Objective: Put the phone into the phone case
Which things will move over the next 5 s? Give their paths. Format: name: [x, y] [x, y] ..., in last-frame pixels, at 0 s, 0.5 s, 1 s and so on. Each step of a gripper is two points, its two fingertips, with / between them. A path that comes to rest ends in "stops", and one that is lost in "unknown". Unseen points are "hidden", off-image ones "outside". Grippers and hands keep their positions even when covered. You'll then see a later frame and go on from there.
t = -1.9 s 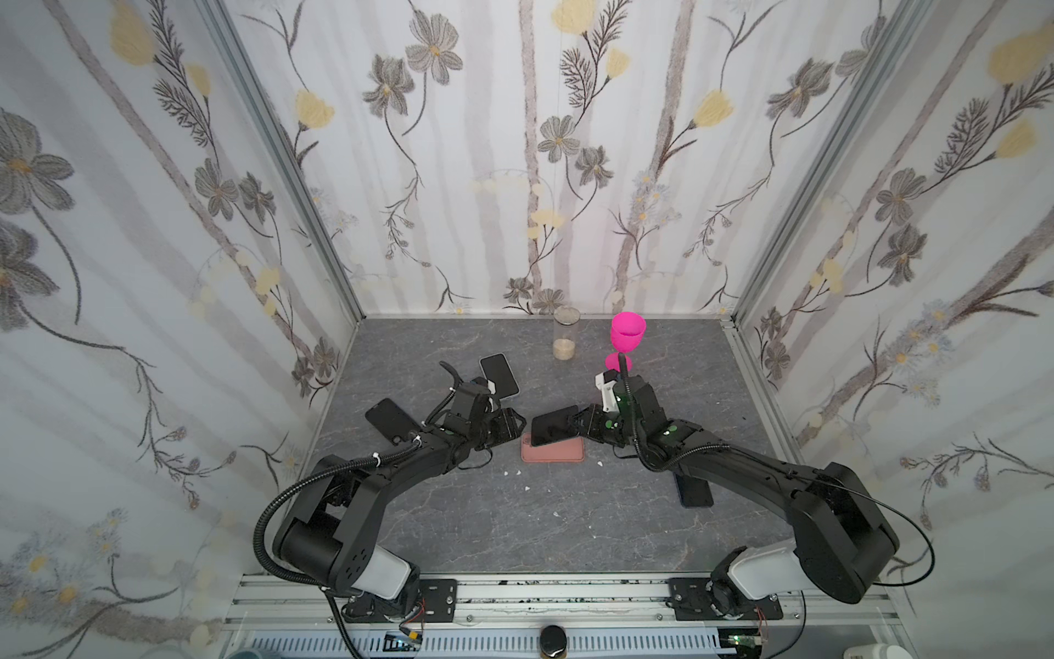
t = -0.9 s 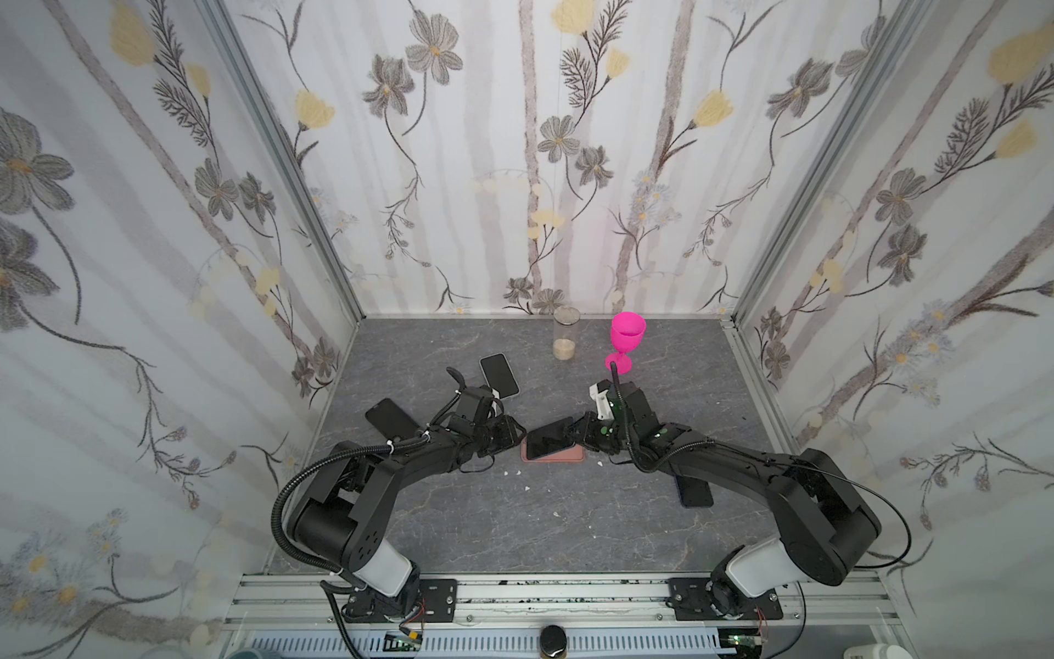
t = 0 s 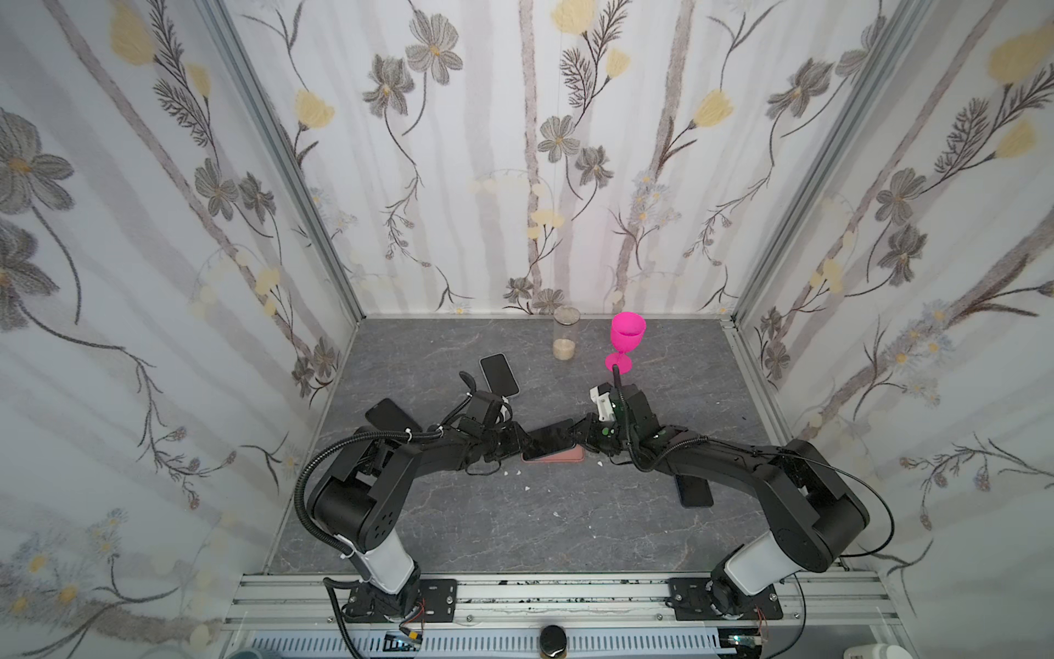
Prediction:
black phone: [552, 437] [550, 437] [550, 441] [550, 443] [551, 444] [551, 447] [553, 456] stops
left gripper: [527, 435]/[522, 450] [524, 432]/[520, 450] [521, 433]/[519, 454] [522, 432]/[519, 452] [521, 432]/[519, 453] [519, 437]/[520, 460] [520, 453]/[522, 476] stops
right gripper: [571, 427]/[573, 438] [568, 427]/[571, 438] [576, 429]/[578, 446] [581, 429]/[581, 448] [584, 432]/[585, 455] stops

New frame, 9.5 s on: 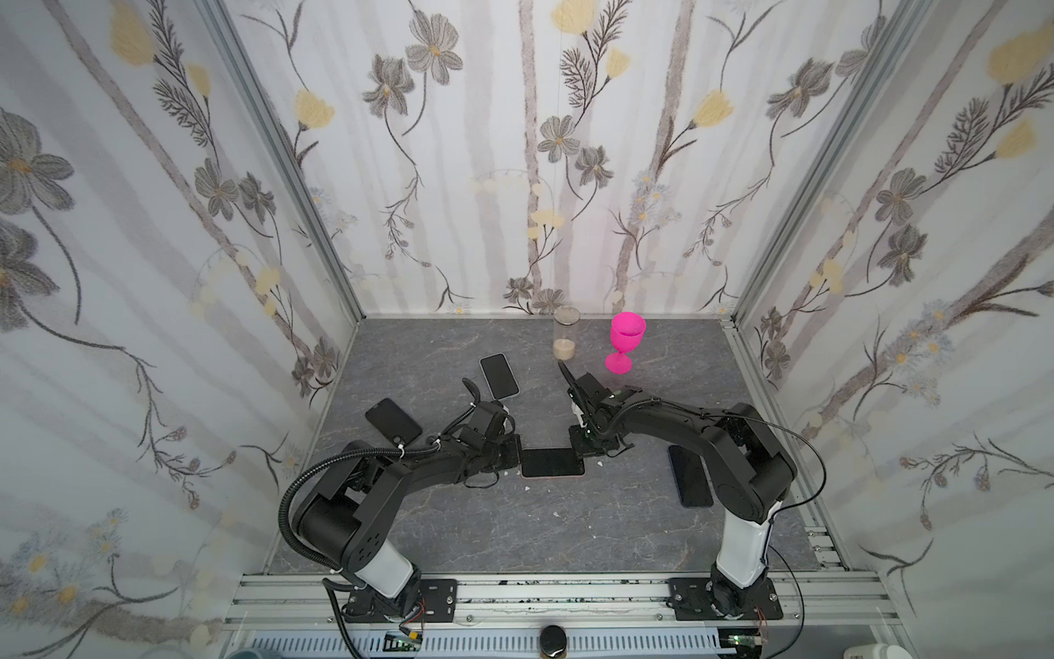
black phone: [553, 461] [553, 461] [553, 461] [553, 461] [553, 461] [553, 461] [553, 461] [554, 460] [562, 448] [570, 435] [580, 419]
pink phone case: [553, 461] [553, 461] [553, 461] [553, 461] [553, 461] [553, 461] [553, 461] [554, 460] [562, 448] [570, 435] [580, 419]
left gripper: [519, 445]/[517, 465] [514, 398]/[510, 422] [495, 412]/[480, 455] [501, 443]/[484, 483] stops
right gripper: [570, 432]/[576, 456] [565, 410]/[576, 433] [588, 452]/[593, 475] [571, 462]/[574, 487] [564, 455]/[566, 481] [558, 451]/[560, 478] [558, 451]/[560, 478] [559, 451]/[560, 477] [570, 438]/[566, 463] [581, 425]/[572, 449] [591, 409]/[579, 431]

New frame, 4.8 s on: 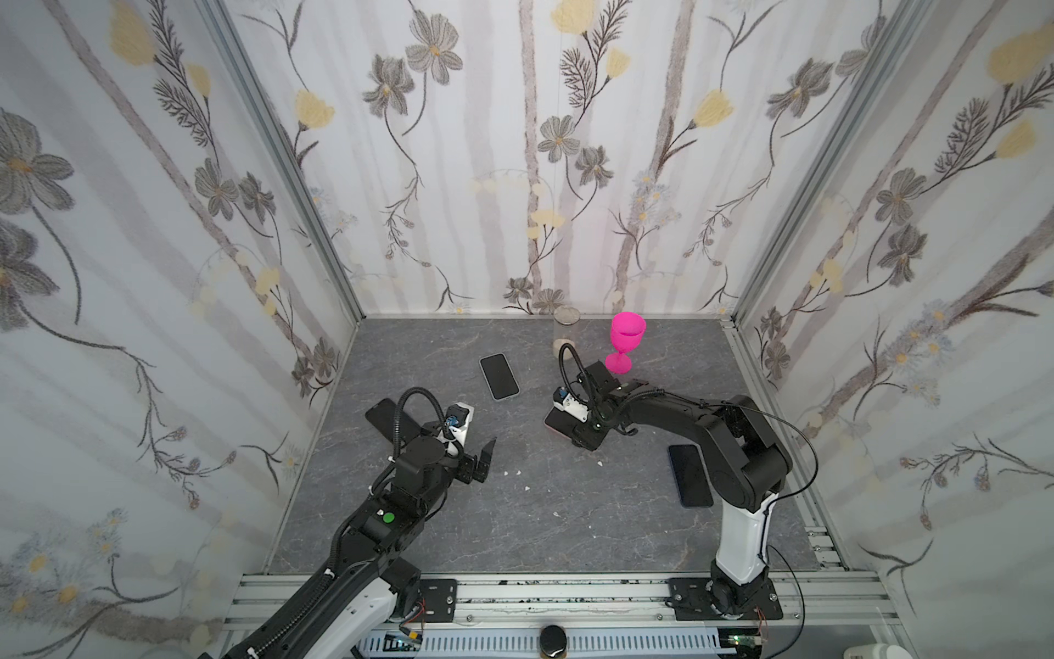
black phone: [575, 428] [585, 408] [591, 395] stops
pink phone case: [575, 428] [585, 408] [591, 395] stops
black phone case: [394, 422] [394, 422] [394, 422] [394, 422] [394, 422] [394, 422] [394, 422] [396, 423] [436, 425] [472, 447] [480, 455]
left gripper: [496, 438]/[481, 481] [493, 437]/[480, 479] [489, 435]/[478, 476] [473, 416]/[471, 449] [447, 401]/[452, 429] [428, 394]/[435, 418] [417, 397]/[425, 418] [419, 398]/[427, 418] [457, 408]/[465, 429] [492, 439]/[493, 462] [501, 431]/[501, 455]
right gripper: [586, 418]/[575, 442] [597, 399]/[584, 420] [607, 381]/[596, 400] [604, 384]/[610, 406] [587, 410]/[602, 434] [583, 426]/[600, 452] [586, 430]/[605, 458] stops

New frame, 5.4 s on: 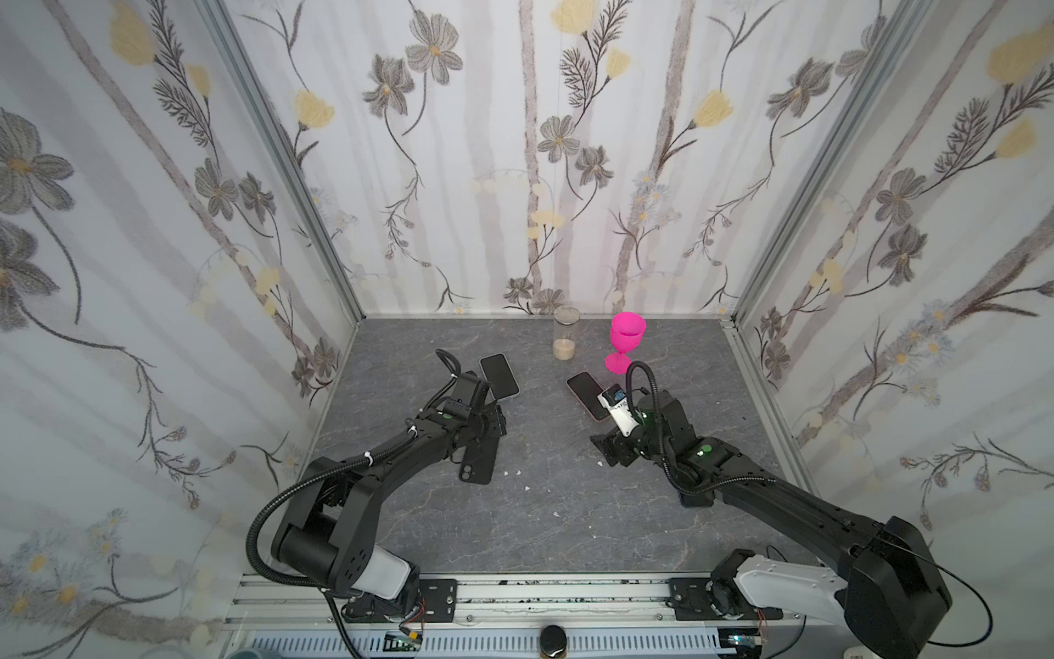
black phone case: [479, 456] [481, 453] [490, 438] [503, 450] [516, 465] [516, 463] [516, 442] [518, 447] stops
black phone: [690, 474] [690, 474] [690, 474] [690, 474] [690, 474] [690, 474] [689, 475] [681, 476] [664, 482] [651, 488] [639, 490]
left gripper: [501, 410]/[502, 433] [514, 404]/[519, 426] [537, 411]/[541, 434] [550, 425]/[556, 446] [561, 438]/[569, 458] [553, 438]/[556, 459] [564, 429]/[563, 452] [552, 437]/[552, 462] [557, 449]/[556, 474] [564, 441]/[563, 466] [548, 414]/[545, 438]
right gripper: [591, 437]/[611, 465] [591, 436]/[612, 466] [598, 434]/[617, 463] [623, 427]/[633, 457] [651, 421]/[650, 450] [676, 432]/[670, 455] [669, 438]/[663, 463] [659, 438]/[652, 463] [642, 442]/[637, 467] [630, 453]/[626, 479] [621, 471]/[623, 496]

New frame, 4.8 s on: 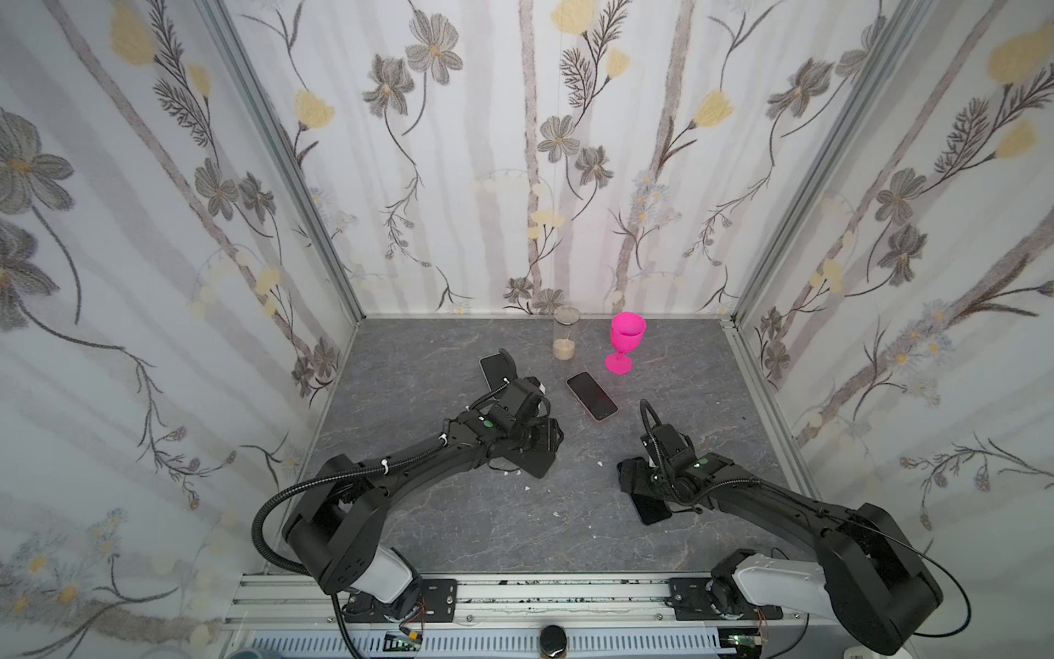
black phone: [644, 491] [634, 489] [634, 489] [632, 492] [623, 484] [606, 460] [583, 451] [581, 451] [567, 405] [556, 359] [553, 346]
left gripper: [558, 425]/[557, 448] [535, 402]/[532, 427] [522, 405]/[520, 430] [526, 404]/[522, 430] [536, 404]/[532, 428] [562, 415]/[558, 427] [570, 425]/[567, 435] [573, 428]/[568, 437] [545, 386]/[541, 396] [522, 345]/[519, 357] [513, 335]/[510, 347]
right gripper: [622, 465]/[624, 489] [619, 478]/[621, 504] [619, 479]/[622, 504] [617, 478]/[624, 503] [609, 479]/[620, 502] [596, 474]/[609, 498] [575, 471]/[591, 498] [573, 471]/[590, 498] [589, 420]/[601, 444] [596, 382]/[593, 402] [597, 375]/[580, 388]

